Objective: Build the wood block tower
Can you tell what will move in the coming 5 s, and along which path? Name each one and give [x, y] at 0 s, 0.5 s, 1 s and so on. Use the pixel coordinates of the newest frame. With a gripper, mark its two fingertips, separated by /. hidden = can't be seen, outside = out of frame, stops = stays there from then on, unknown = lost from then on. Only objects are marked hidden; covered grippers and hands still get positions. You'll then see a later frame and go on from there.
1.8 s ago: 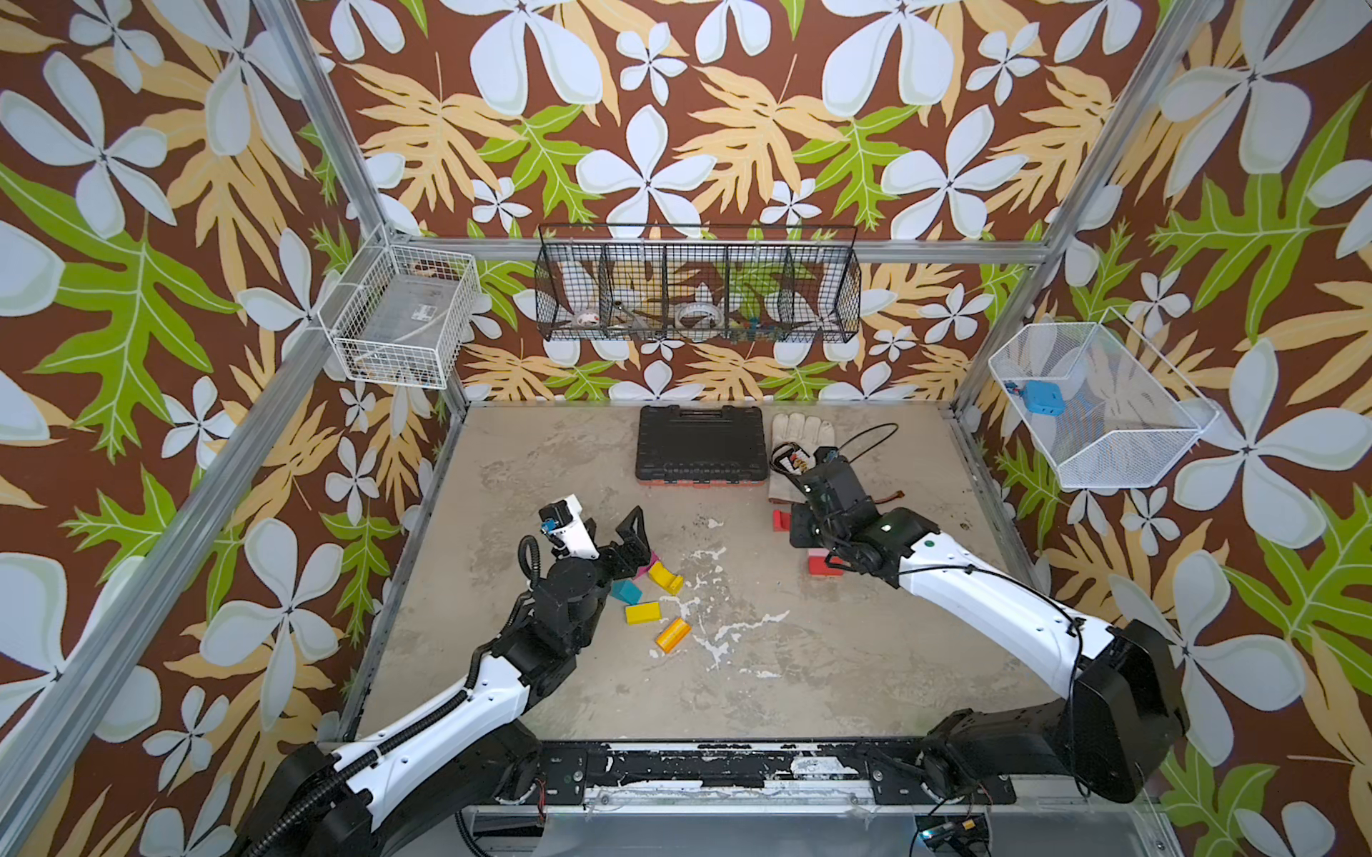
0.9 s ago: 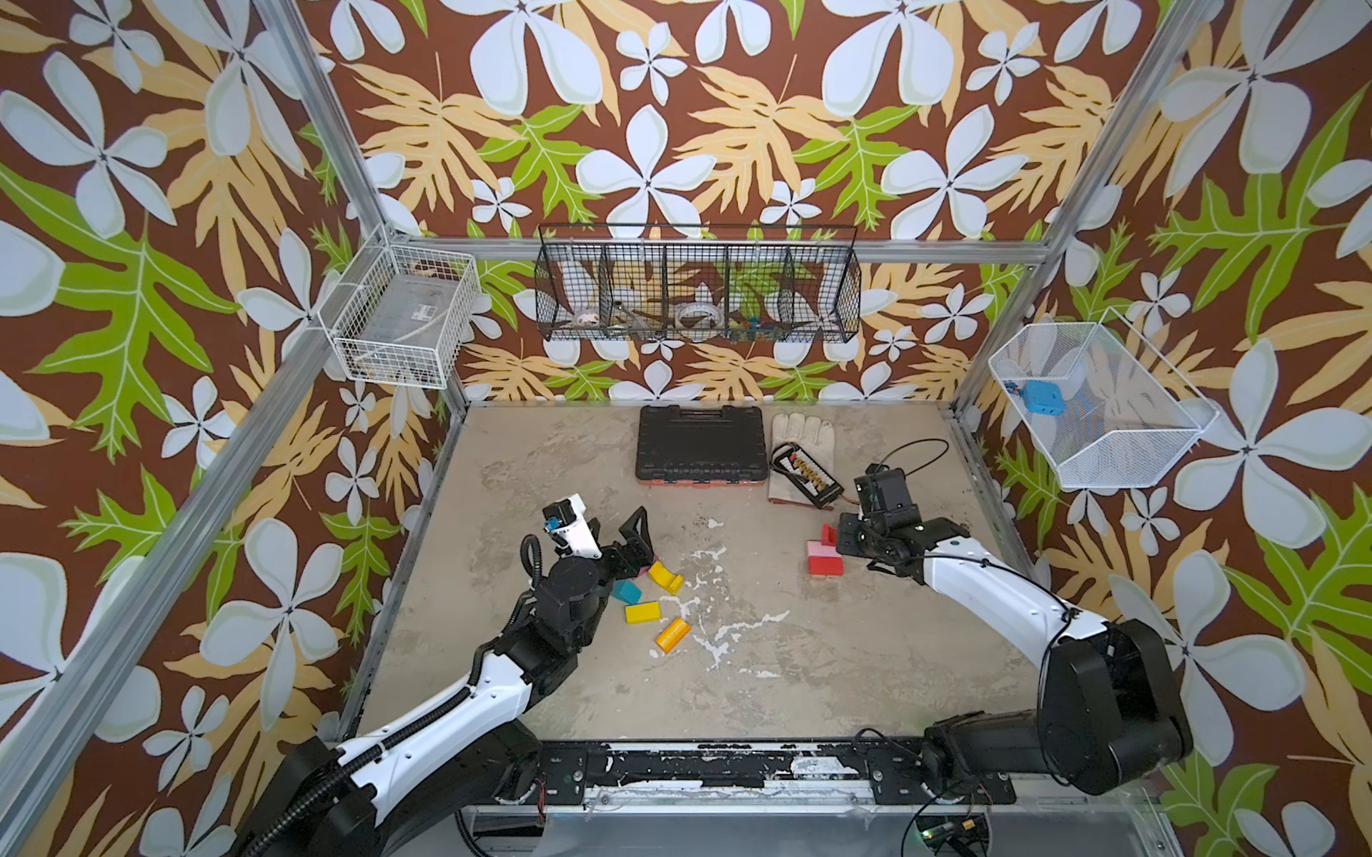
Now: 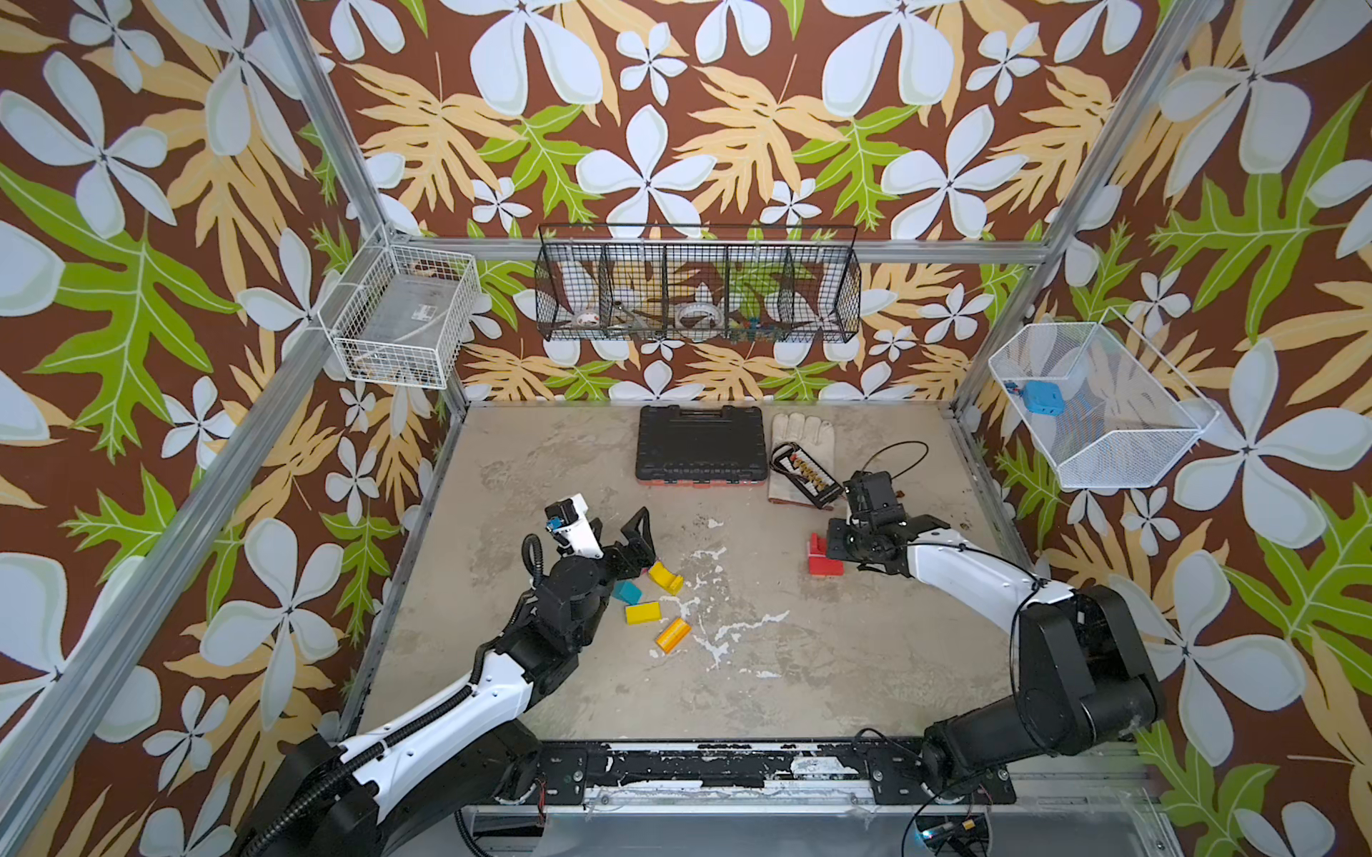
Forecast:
robot's left gripper: [601, 521]/[646, 511] [602, 521]/[647, 511] [602, 520]/[647, 511] [602, 520]/[647, 511] [602, 520]/[647, 511] [601, 520]/[647, 511] [602, 520]/[647, 511] [602, 520]/[647, 511] [602, 520]/[647, 511] [569, 528]/[616, 505] [551, 541]/[593, 510]
robot's right gripper: [839, 541]/[840, 541] [838, 540]/[840, 541] [834, 539]/[843, 540] [833, 539]/[844, 541] [837, 539]/[840, 540] [837, 539]/[840, 539] [838, 539]/[840, 539] [835, 540]/[845, 541] [835, 531]/[863, 534] [717, 567]/[750, 548] [667, 598]/[695, 575]

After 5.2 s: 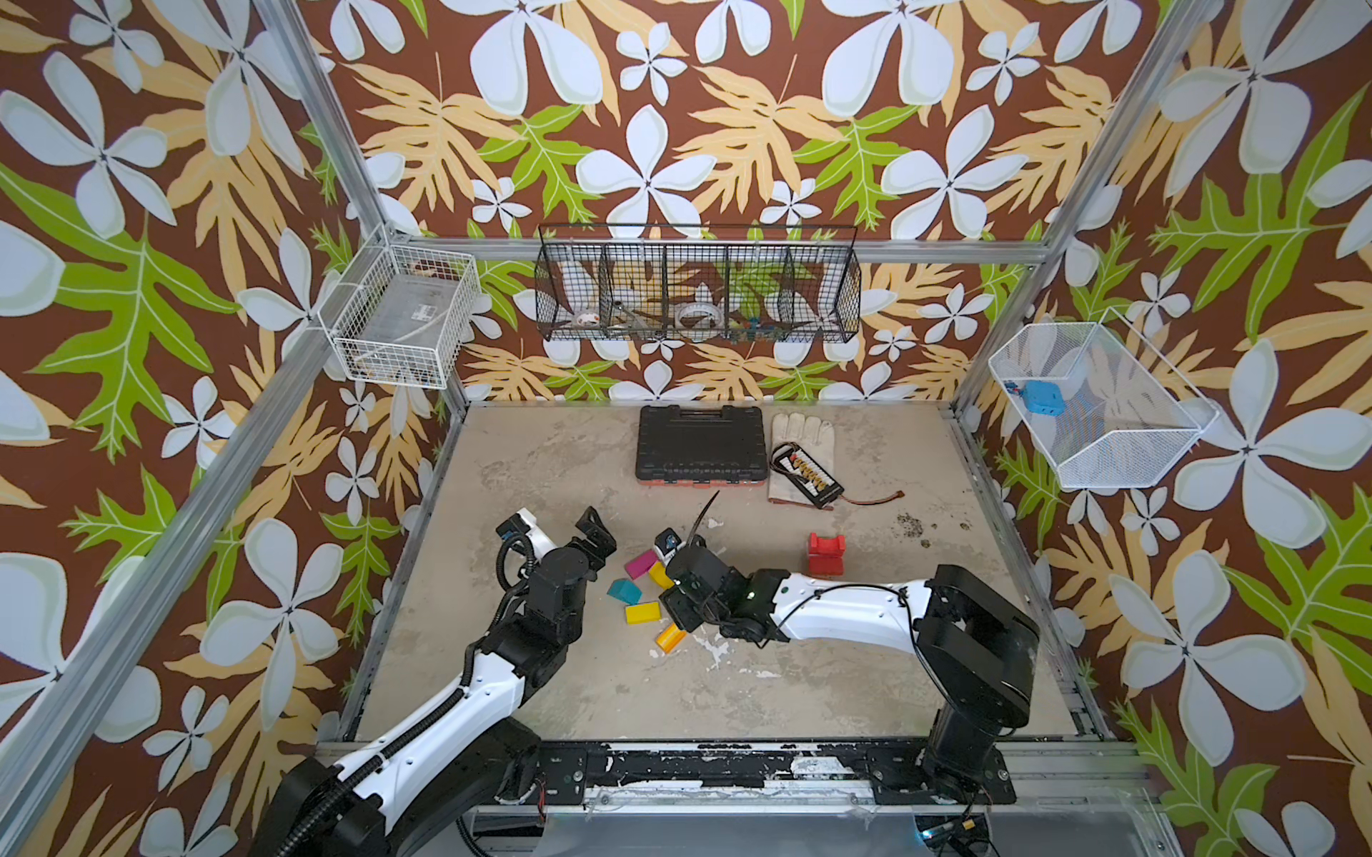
yellow block: [667, 578] hidden hidden hidden [667, 578] [671, 579] [688, 579] [744, 566] [806, 550] stops
robot's left gripper: [550, 542]/[592, 510] [551, 542]/[593, 511] [551, 542]/[592, 511] [551, 543]/[593, 512] [550, 544]/[592, 512] [551, 544]/[592, 512] [551, 544]/[593, 513] [551, 544]/[593, 513] [551, 544]/[592, 512] [554, 543]/[596, 513] [576, 530]/[620, 507]
robot's right gripper: [664, 598]/[691, 576] [661, 590]/[687, 571] [692, 583]/[715, 571] [688, 574]/[714, 562] [667, 570]/[684, 561] [674, 571]/[679, 569] [694, 569]/[696, 568] [759, 558]/[761, 557] [822, 548]/[824, 548] stops

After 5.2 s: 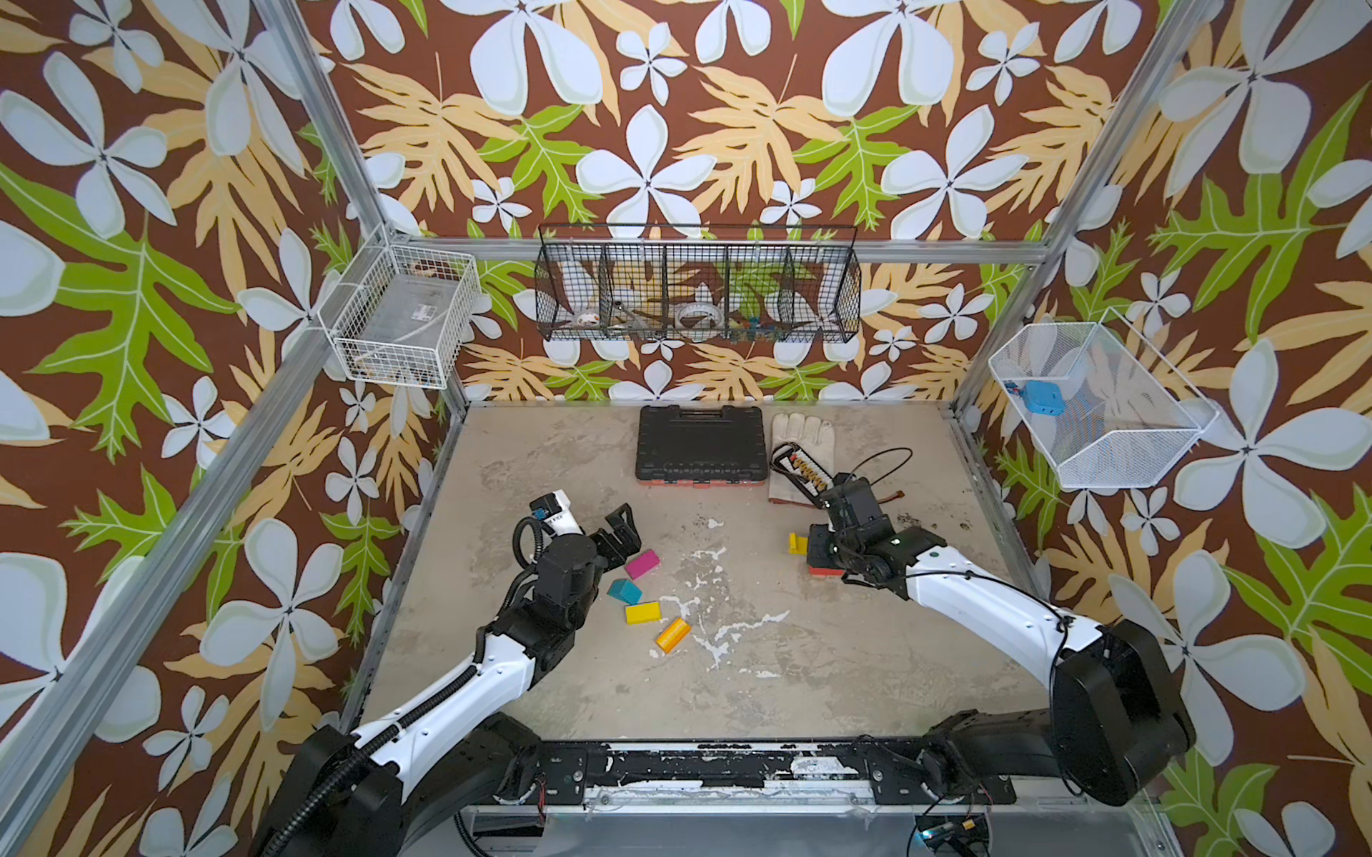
yellow block: [804, 544] [804, 545] [812, 551] [826, 559] stops
robot's right gripper: [818, 542]/[820, 542] [817, 544]/[819, 544] [824, 548]/[827, 549] [844, 561]/[846, 561] [841, 563]/[843, 563] [837, 560]/[839, 560] [838, 556]/[844, 557] [835, 552]/[855, 555] [843, 575]/[860, 577] stops

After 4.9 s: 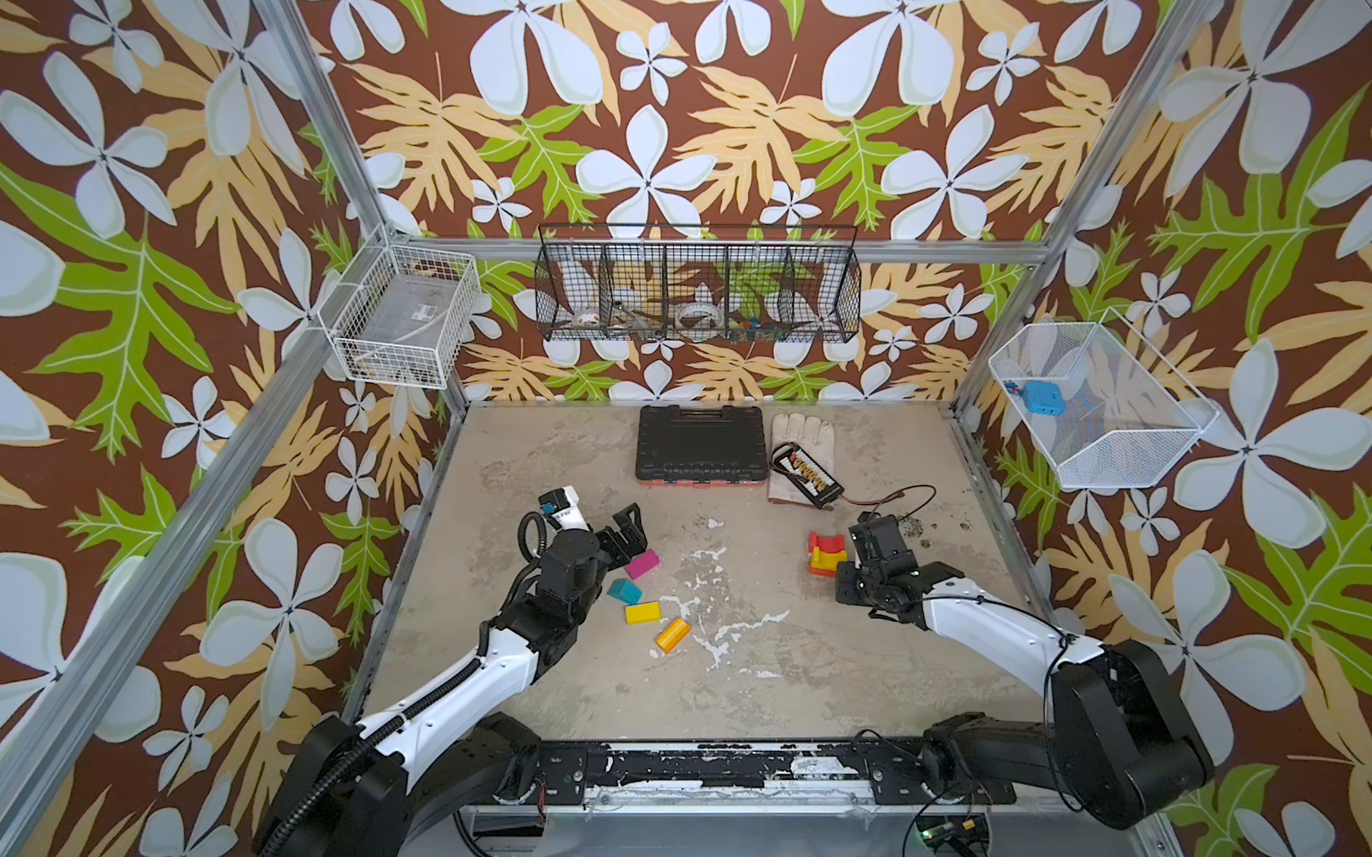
robot's left gripper: [591, 526]/[636, 507] [591, 527]/[637, 508] [592, 526]/[637, 507] [581, 527]/[625, 506] [544, 547]/[584, 518] [528, 559]/[563, 522] stops
robot's right gripper: [842, 581]/[855, 582] [839, 578]/[850, 579] [838, 578]/[850, 580] [843, 566]/[858, 568] [751, 498]/[780, 494] [673, 559]/[707, 545] [651, 626]/[690, 598] [648, 637]/[684, 606] [651, 649]/[682, 619] stops

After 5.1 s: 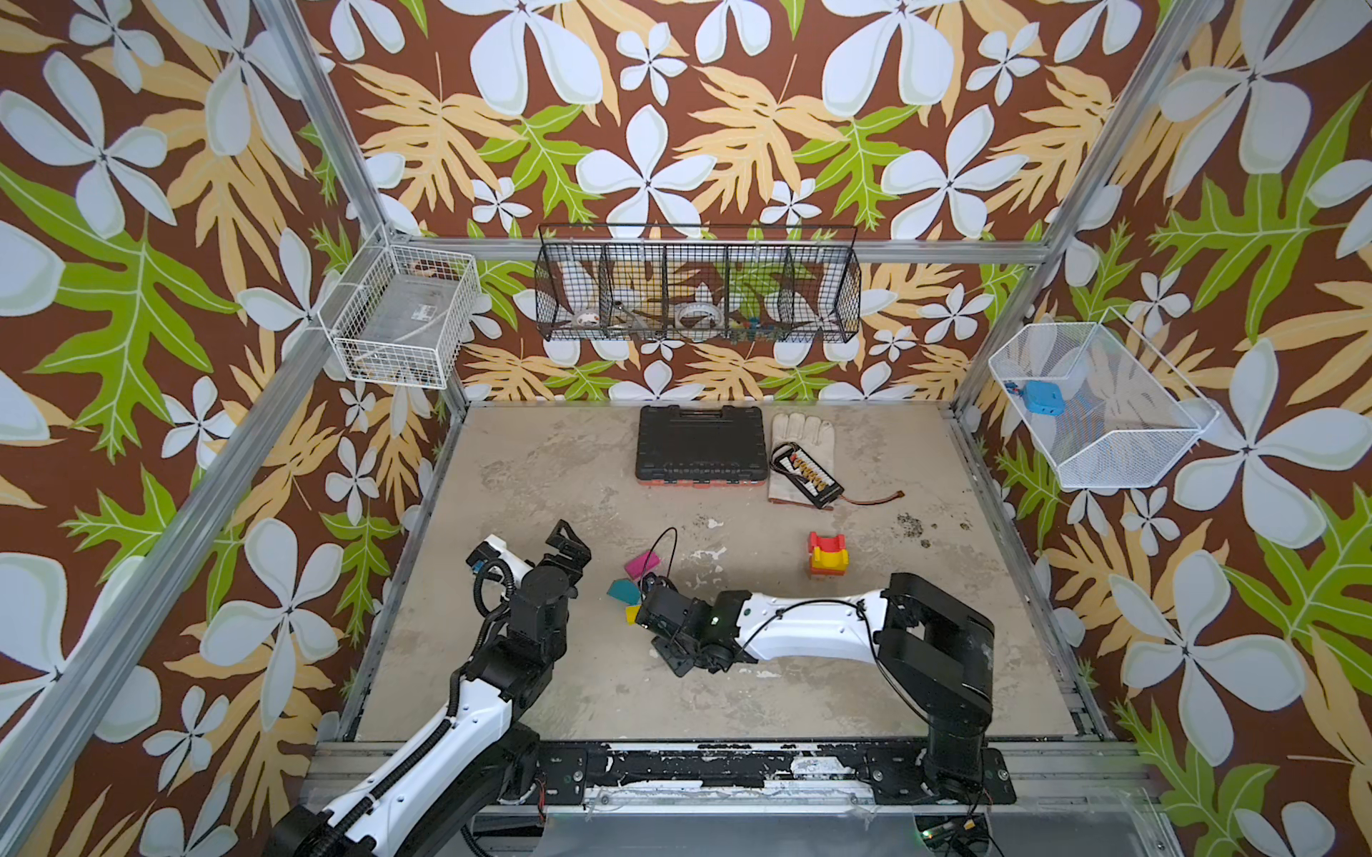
robot's left gripper: [530, 561]/[564, 523] [533, 559]/[567, 522] [535, 559]/[569, 522] [535, 558]/[570, 522] [535, 558]/[570, 522] [570, 538]/[607, 513] [648, 518]/[680, 506] stops
robot's right gripper: [665, 648]/[687, 628] [689, 602]/[716, 587] [785, 541]/[815, 541] [815, 541]/[844, 545] [810, 545]/[839, 550] [822, 535]/[850, 542] [815, 532]/[842, 537] stops

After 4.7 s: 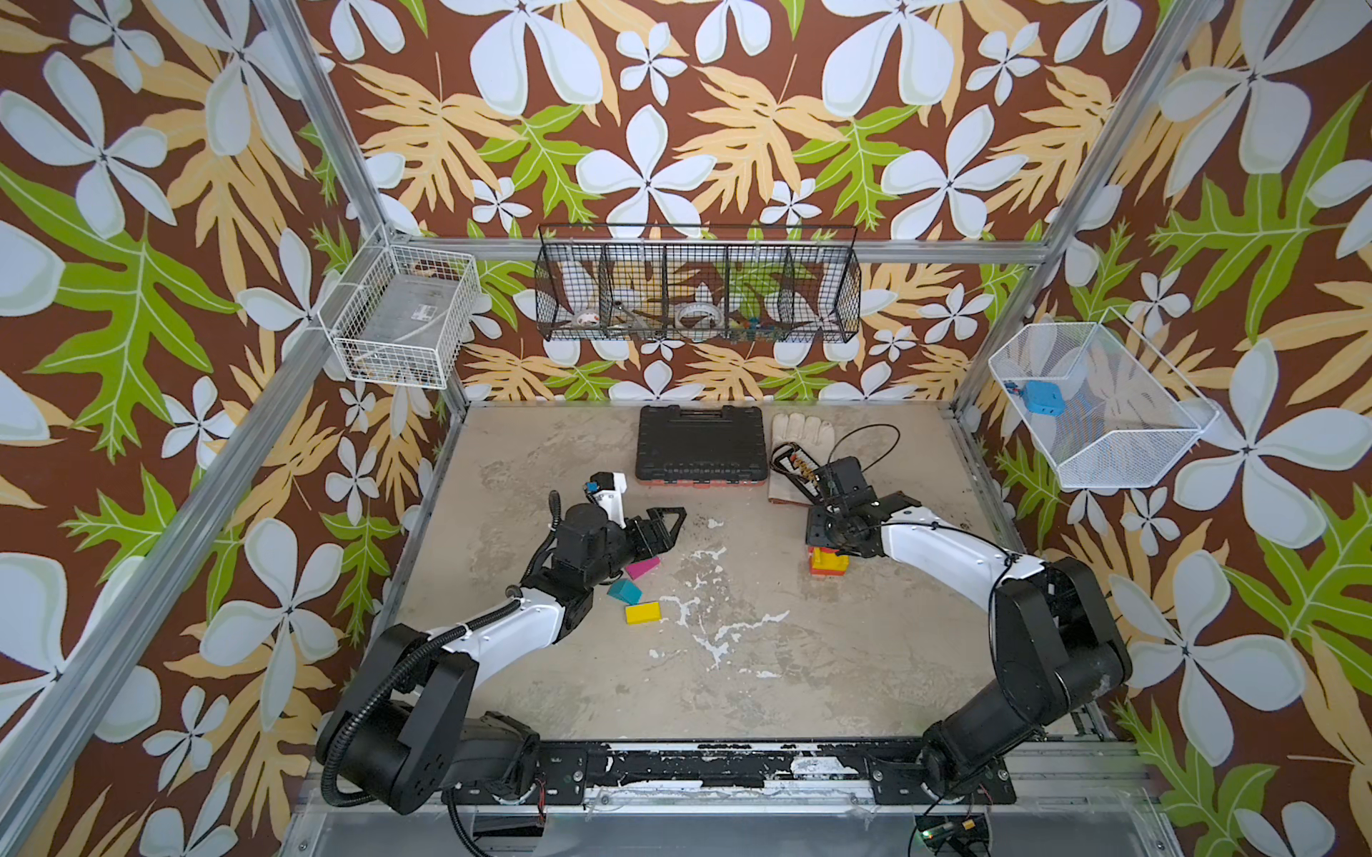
robot's left gripper: [652, 523]/[685, 512] [652, 523]/[685, 512] [652, 523]/[685, 512] [652, 523]/[685, 512] [598, 526]/[636, 507] [529, 562]/[558, 525] [522, 567]/[548, 528] [522, 568]/[548, 528] [523, 569]/[550, 529] [532, 562]/[560, 525] [605, 524]/[641, 505]
robot's right gripper: [812, 529]/[842, 533] [811, 533]/[844, 536] [812, 534]/[842, 537] [809, 531]/[848, 535] [783, 511]/[839, 511] [672, 564]/[722, 538] [625, 581]/[668, 553] [628, 565]/[663, 546] [626, 569]/[656, 553] [656, 557]/[683, 545] [759, 533]/[791, 528]

